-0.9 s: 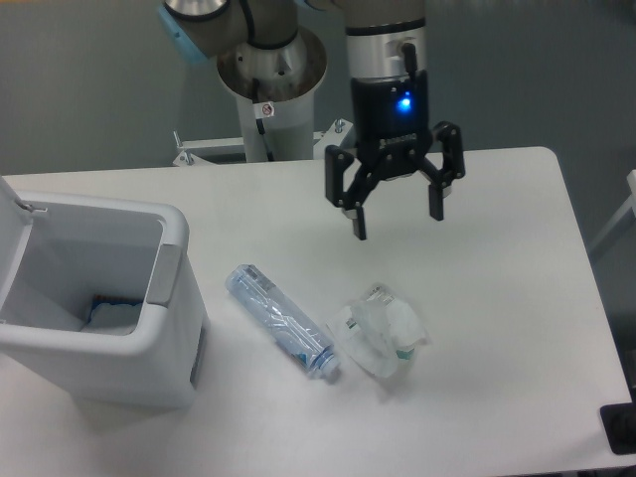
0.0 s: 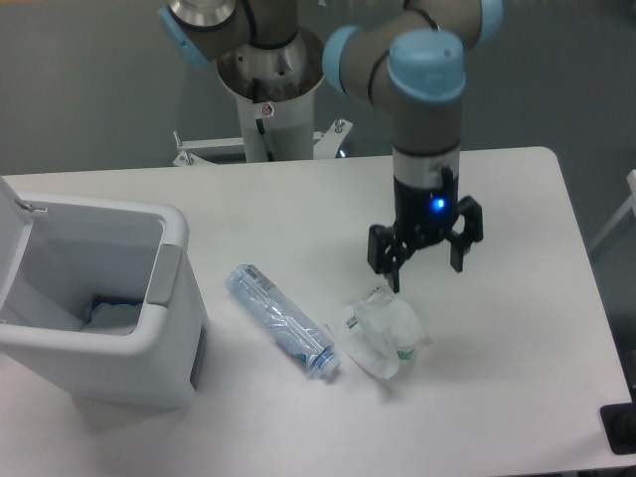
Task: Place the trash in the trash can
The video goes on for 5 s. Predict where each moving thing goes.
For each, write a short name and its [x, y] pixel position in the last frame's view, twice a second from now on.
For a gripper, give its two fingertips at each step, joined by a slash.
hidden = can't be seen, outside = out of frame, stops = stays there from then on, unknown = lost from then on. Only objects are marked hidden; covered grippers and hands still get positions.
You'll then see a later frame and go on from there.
crumpled white plastic wrapper: [379, 332] [379, 332] [379, 332] [385, 338] [407, 351] [432, 356] [426, 315] [276, 258] [122, 215] [100, 256] [94, 274]
gripper: [459, 264]/[404, 284] [441, 309]/[389, 323] [422, 322]/[373, 334] [399, 333]/[390, 335] [404, 335]/[403, 336] [423, 333]/[422, 333] [428, 292]/[426, 292] [278, 208]/[276, 208] [96, 155]/[94, 154] [86, 222]/[82, 221] [95, 244]/[66, 235]

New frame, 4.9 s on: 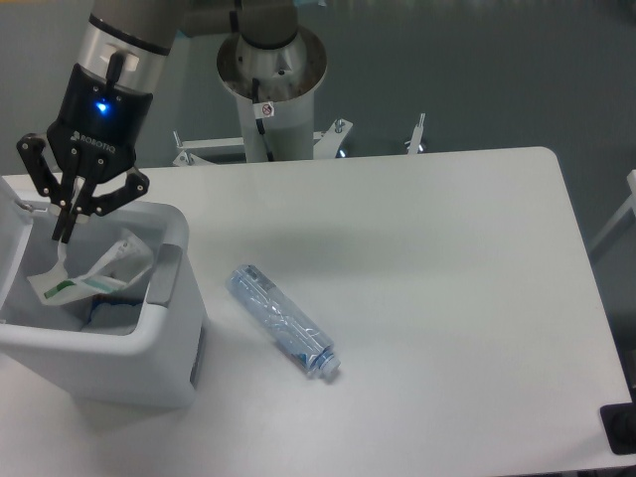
crumpled white plastic wrapper: [93, 271] [103, 292] [110, 308] stops
clear plastic bottle: [282, 321] [282, 321] [282, 321] [282, 321] [282, 321] [282, 321] [282, 320] [302, 349] [329, 385] [318, 375] [207, 309]
gripper: [90, 244]/[71, 238] [156, 235]/[74, 216] [351, 273]/[294, 283] [363, 312]/[317, 333] [355, 327]/[310, 350] [348, 335]/[303, 357] [341, 342]/[308, 359] [342, 344]/[309, 360] [411, 373]/[366, 394] [408, 326]/[344, 344] [295, 223]/[215, 228]

